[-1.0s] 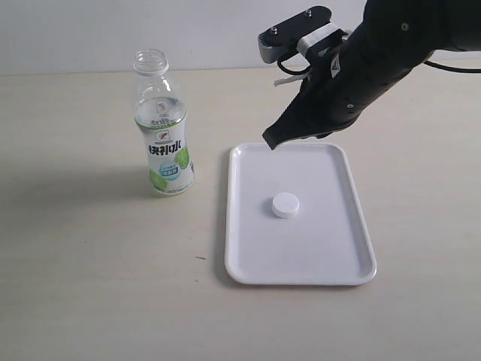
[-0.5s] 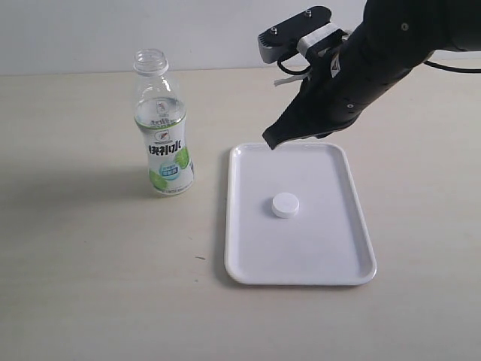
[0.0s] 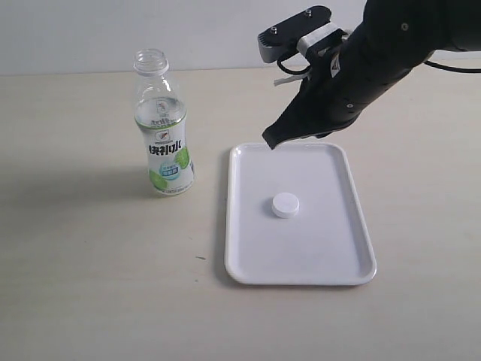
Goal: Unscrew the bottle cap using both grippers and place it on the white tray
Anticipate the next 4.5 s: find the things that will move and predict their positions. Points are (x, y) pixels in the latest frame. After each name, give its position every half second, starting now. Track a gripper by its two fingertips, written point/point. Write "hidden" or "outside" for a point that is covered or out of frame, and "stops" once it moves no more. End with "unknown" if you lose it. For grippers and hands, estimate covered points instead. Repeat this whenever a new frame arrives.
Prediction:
robot's right gripper: (299, 131)/(299, 131) (411, 134)/(411, 133) outside outside outside outside stops

